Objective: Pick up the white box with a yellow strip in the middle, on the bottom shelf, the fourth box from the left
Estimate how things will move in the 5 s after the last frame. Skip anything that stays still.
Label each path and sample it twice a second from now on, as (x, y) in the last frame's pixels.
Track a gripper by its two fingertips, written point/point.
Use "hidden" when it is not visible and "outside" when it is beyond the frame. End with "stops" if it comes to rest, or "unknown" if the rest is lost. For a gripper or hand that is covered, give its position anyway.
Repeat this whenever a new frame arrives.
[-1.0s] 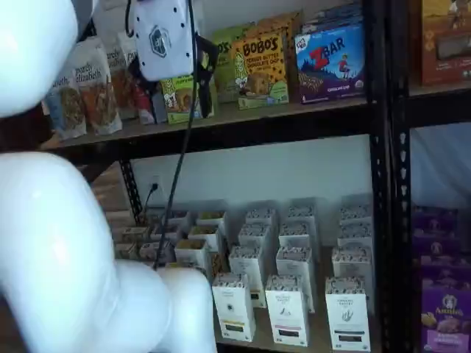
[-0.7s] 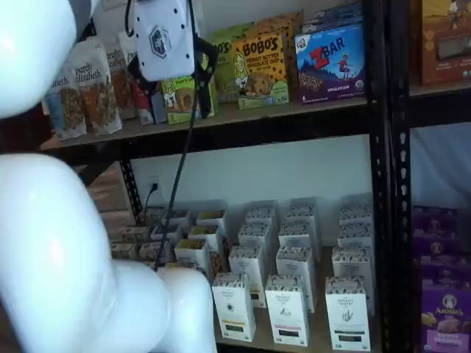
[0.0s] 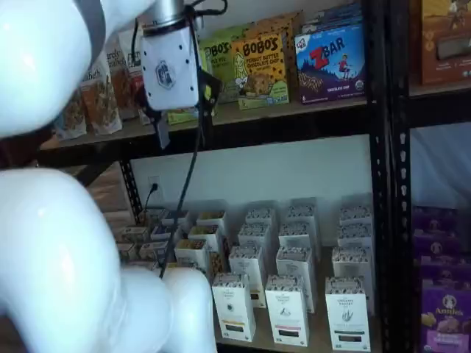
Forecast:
gripper: (166, 140)/(207, 137) (172, 166)/(211, 164) (178, 189)/(215, 191) (182, 213)/(218, 216) (184, 228)/(218, 232) (186, 239)/(218, 243) (191, 248)/(221, 250) (197, 261)/(227, 263) (203, 270)/(232, 271) (206, 275)/(233, 277) (205, 280)/(232, 281)

